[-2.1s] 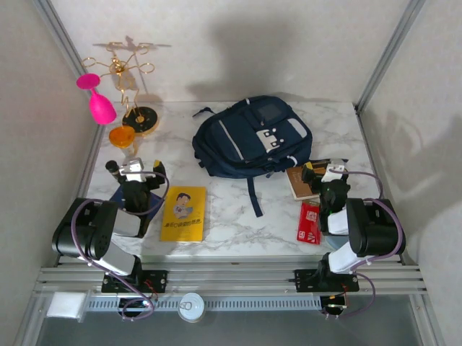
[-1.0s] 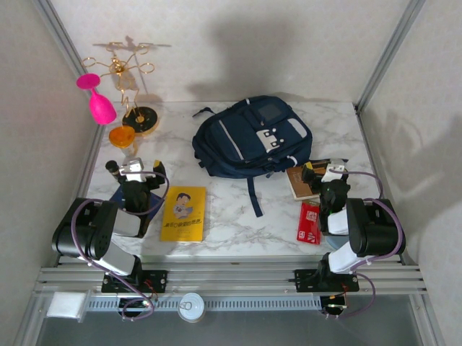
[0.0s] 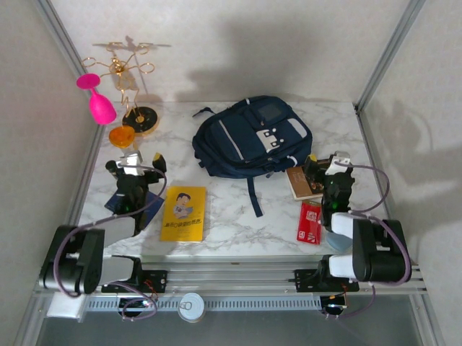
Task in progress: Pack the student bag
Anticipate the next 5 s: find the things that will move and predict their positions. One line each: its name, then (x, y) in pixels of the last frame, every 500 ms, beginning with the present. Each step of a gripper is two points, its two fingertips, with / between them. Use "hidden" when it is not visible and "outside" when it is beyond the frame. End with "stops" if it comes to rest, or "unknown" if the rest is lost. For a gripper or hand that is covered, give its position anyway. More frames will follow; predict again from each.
navy blue backpack: (252, 138) (252, 138) (252, 138) (253, 138) (253, 138) (232, 141) (218, 158) (216, 163) (214, 165) (219, 159) (240, 149)
robot's left gripper: (131, 159)/(156, 154) (122, 150)/(141, 138) (172, 146)/(189, 133) (193, 157)/(209, 146) (203, 154)/(209, 149) (184, 148)/(185, 146) (167, 189)/(171, 185) (169, 194)/(184, 184) (214, 215)/(230, 212) (219, 200)/(233, 200) (221, 173)/(235, 174)
robot's right gripper: (314, 156)/(339, 160) (316, 150)/(334, 164) (277, 168)/(294, 178) (261, 174)/(278, 183) (262, 174)/(279, 182) (260, 176)/(278, 184) (253, 181)/(270, 191) (253, 179)/(264, 189) (252, 178)/(258, 184) (257, 172)/(257, 173) (267, 164)/(267, 164)

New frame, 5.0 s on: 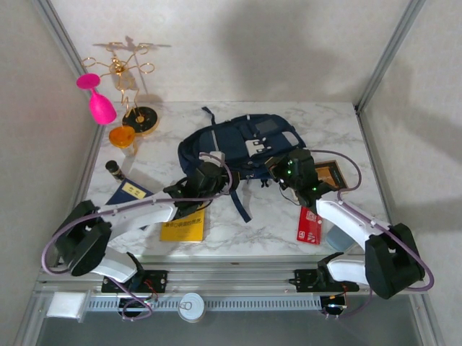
robot's left gripper: (221, 173)/(235, 174) (238, 196)/(250, 199) (242, 189)/(252, 190) (248, 188)/(248, 188) (238, 193)/(238, 193) (249, 188)/(252, 189) (255, 180)/(256, 180) (250, 181)/(250, 181) (240, 185)/(240, 185) (228, 188)/(228, 188) (242, 187)/(242, 187)
robot's right gripper: (267, 164)/(267, 164) (265, 169)/(265, 170) (265, 168)/(266, 169) (268, 167)/(268, 168) (270, 164)/(270, 165) (269, 163)/(269, 164) (269, 163)/(269, 164) (270, 163)/(270, 163) (270, 160)/(271, 161) (275, 147)/(275, 148) (282, 137)/(293, 153)

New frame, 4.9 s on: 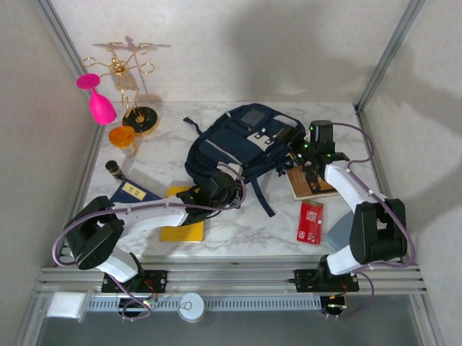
navy blue backpack: (244, 147) (245, 146) (243, 146) (252, 148) (253, 149) (253, 148) (249, 145) (255, 148) (256, 151) (256, 151) (251, 146)
robot's left gripper: (242, 187)/(242, 187) (244, 187)/(244, 187) (244, 188)/(244, 188) (233, 193)/(233, 193) (239, 194)/(239, 194) (241, 194)/(241, 194) (233, 189)/(233, 189) (231, 195)/(231, 195) (235, 196)/(235, 196) (237, 198)/(237, 198) (233, 194)/(233, 194)
robot's right gripper: (280, 136)/(289, 149) (258, 172)/(268, 187) (251, 169)/(253, 172) (269, 162)/(270, 162) (264, 166)/(278, 182) (250, 174)/(258, 185) (263, 165)/(265, 166) (275, 158)/(292, 169) (257, 181)/(270, 201) (249, 178)/(255, 196) (249, 182)/(250, 183)

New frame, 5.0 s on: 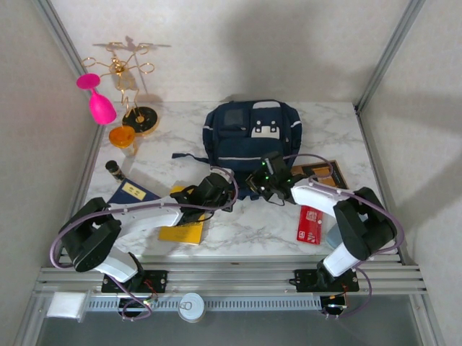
navy blue backpack: (251, 146) (240, 141) stops
yellow book: (184, 215) (184, 215) (184, 215) (184, 215) (184, 215) (184, 215) (184, 215) (184, 215) (187, 215) (194, 214) (196, 214)
robot's left gripper: (233, 194)/(233, 194) (206, 173)/(206, 173) (205, 175)/(205, 175) (203, 175)/(203, 175) (194, 166)/(194, 166) (193, 157)/(193, 157) (182, 167)/(192, 164) (157, 204)/(172, 195) (158, 220)/(175, 211) (175, 224)/(191, 216) (175, 223)/(189, 216)
robot's right gripper: (249, 182)/(250, 183) (264, 163)/(265, 164) (249, 168)/(266, 179) (243, 178)/(259, 190) (247, 174)/(261, 185) (242, 174)/(258, 185) (242, 173)/(262, 183) (218, 203)/(238, 205) (217, 203)/(237, 206) (222, 198)/(241, 201) (212, 215)/(226, 216)

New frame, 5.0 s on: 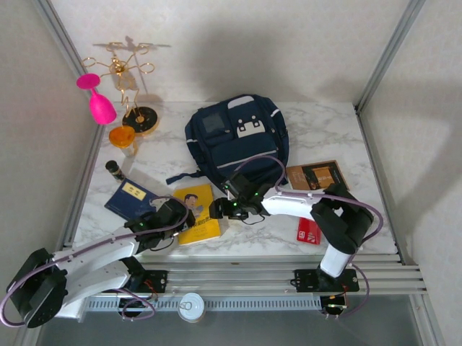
yellow book: (196, 214) (195, 214) (194, 213) (193, 212) (192, 212) (193, 205) (195, 189) (204, 169) (213, 150) (216, 145) (219, 147)
robot's left gripper: (175, 223)/(189, 216) (175, 224)/(188, 219) (174, 224)/(187, 219) (174, 224)/(186, 219) (174, 224)/(186, 219) (172, 219)/(187, 212) (155, 182)/(173, 171) (174, 170)/(191, 161) (194, 159)/(205, 151) (200, 152)/(203, 148) (206, 152)/(207, 151)
robot's right gripper: (212, 215)/(227, 215) (203, 217)/(216, 218) (200, 216)/(213, 217) (200, 214)/(210, 215) (205, 214)/(206, 214) (203, 209)/(203, 209) (206, 188)/(207, 188) (227, 152)/(227, 152) (231, 150)/(231, 150) (236, 152)/(236, 152) (238, 154)/(243, 154)

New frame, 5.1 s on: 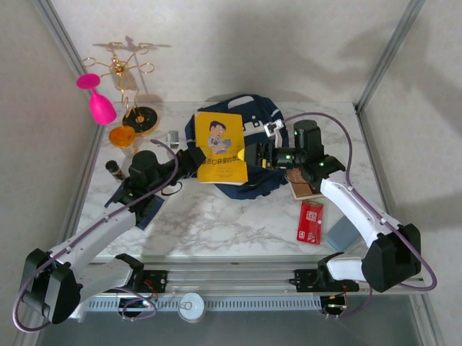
navy blue backpack: (238, 143) (238, 143) (238, 143) (238, 143) (238, 143) (238, 143) (238, 143) (236, 147) (233, 154) (231, 159) (232, 160)
yellow book: (220, 148) (235, 151) (243, 149) (279, 143) (326, 143) (324, 147) (322, 147) (303, 155) (273, 169) (247, 179) (238, 170)
robot's left gripper: (208, 152)/(209, 151) (222, 155)/(223, 154) (222, 158)/(222, 157) (223, 153)/(234, 153) (250, 174)/(262, 183) (252, 173)/(261, 179) (257, 176)/(261, 180) (253, 163)/(253, 163) (239, 143)/(239, 143) (239, 142)/(239, 142) (236, 147)/(236, 147)
robot's right gripper: (239, 156)/(248, 159) (240, 162)/(244, 167) (248, 165)/(249, 166) (294, 150)/(295, 151) (326, 151)/(327, 153) (322, 154)/(323, 156) (322, 154)/(323, 156) (314, 160)/(315, 162) (275, 180)/(276, 182) (251, 180)/(252, 181) (239, 169)/(243, 171)

